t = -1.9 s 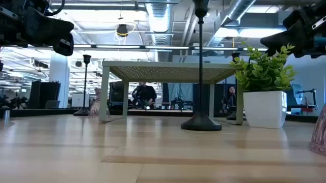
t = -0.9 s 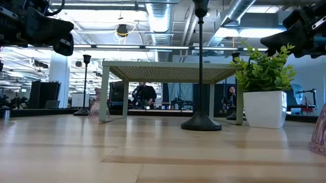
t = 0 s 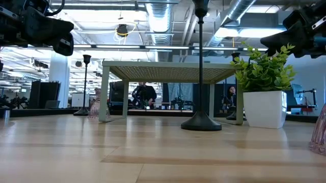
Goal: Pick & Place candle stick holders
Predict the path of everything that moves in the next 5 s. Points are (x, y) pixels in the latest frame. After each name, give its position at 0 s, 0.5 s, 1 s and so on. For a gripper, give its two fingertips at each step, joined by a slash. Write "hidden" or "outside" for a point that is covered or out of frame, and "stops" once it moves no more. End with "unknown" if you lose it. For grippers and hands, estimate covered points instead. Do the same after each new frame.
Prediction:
robot's left gripper: (76, 32)/(75, 32) (76, 32)/(75, 32) (76, 32)/(75, 32) (76, 32)/(75, 32) (76, 32)/(75, 32) (76, 32)/(75, 32) (76, 32)/(75, 31) (77, 35)/(76, 34) (87, 36)/(87, 35) (95, 41)/(95, 41) (87, 46)/(87, 46)
robot's right gripper: (261, 42)/(261, 42) (261, 42)/(261, 42) (261, 42)/(261, 42) (261, 42)/(261, 42) (261, 42)/(261, 42) (261, 42)/(261, 42) (261, 42)/(261, 42) (261, 41)/(261, 41) (256, 38)/(256, 38) stops

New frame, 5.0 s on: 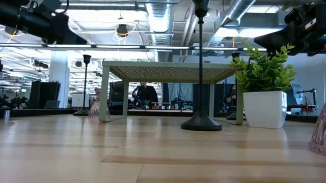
black metal candlestick holder: (85, 86) (85, 86) (85, 86) (85, 86) (85, 86) (85, 86) (85, 86) (85, 86) (85, 86) (85, 86) (90, 82)
robot's left gripper: (87, 46)/(87, 46) (83, 44)/(84, 44) (89, 35)/(89, 35) (81, 56)/(81, 56) (79, 62)/(82, 63) (72, 66)/(82, 69) (76, 77)/(89, 81) (82, 78)/(95, 79) (82, 78)/(92, 79) (88, 78)/(88, 78) (95, 77)/(96, 77)

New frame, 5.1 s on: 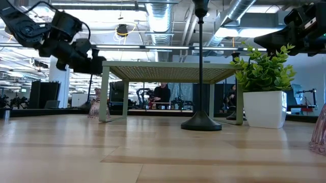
black metal candlestick holder: (91, 81) (107, 51) (133, 34) (155, 32) (165, 34) (170, 38) (171, 41) stops
robot's left gripper: (96, 72)/(97, 72) (113, 44)/(113, 44) (139, 26)/(139, 25) (163, 22)/(163, 22) (171, 25)/(171, 25) (176, 34)/(176, 34) (174, 36)/(175, 36) (174, 37)/(175, 36) (169, 35)/(171, 33) (162, 28)/(164, 25) (146, 26)/(147, 24)

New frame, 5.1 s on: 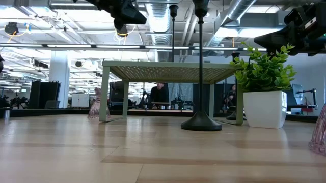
robot's left gripper: (145, 24)/(145, 23) (130, 14)/(130, 14) (115, 18)/(115, 18) (112, 33)/(112, 33) stops

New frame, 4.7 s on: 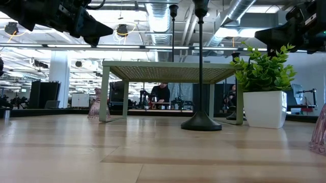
robot's left gripper: (113, 34)/(113, 34) (113, 34)/(113, 34) (115, 39)/(115, 38) (111, 49)/(111, 49) (105, 36)/(105, 36) (92, 49)/(92, 49) (88, 75)/(88, 75) (79, 91)/(79, 91) (78, 92)/(79, 92) (78, 89)/(85, 90) (76, 89)/(88, 90)

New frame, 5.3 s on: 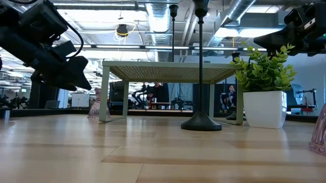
pink glass candlestick holder: (99, 104) (99, 104) (99, 104) (99, 104) (99, 104) (98, 104) (96, 103) (94, 103) (106, 85) (119, 67) (131, 49)
robot's left gripper: (77, 89)/(90, 89) (79, 87)/(93, 87) (90, 92)/(102, 95) (92, 96)/(105, 98) (92, 98)/(106, 99) (98, 104)/(108, 104) (100, 103)/(106, 104) (97, 102)/(103, 102) (95, 83)/(100, 83) (109, 51)/(113, 50) (138, 52)/(142, 50)

